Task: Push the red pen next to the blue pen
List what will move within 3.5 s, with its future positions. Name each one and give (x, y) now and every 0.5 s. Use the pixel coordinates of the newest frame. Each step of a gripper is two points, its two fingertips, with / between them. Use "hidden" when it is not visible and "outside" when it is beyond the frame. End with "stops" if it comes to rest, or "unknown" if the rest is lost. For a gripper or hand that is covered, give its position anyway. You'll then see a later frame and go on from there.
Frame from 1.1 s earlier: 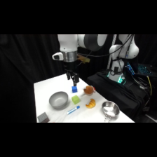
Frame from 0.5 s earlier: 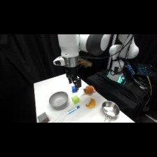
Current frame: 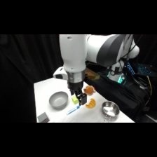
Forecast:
blue pen: (73, 110) (73, 110) hidden (73, 110) hidden hidden (72, 107) (71, 106)
black robot gripper: (72, 95)/(80, 105) (75, 114)/(84, 127) outside outside outside outside (72, 108)/(77, 118) (71, 96)/(76, 105)

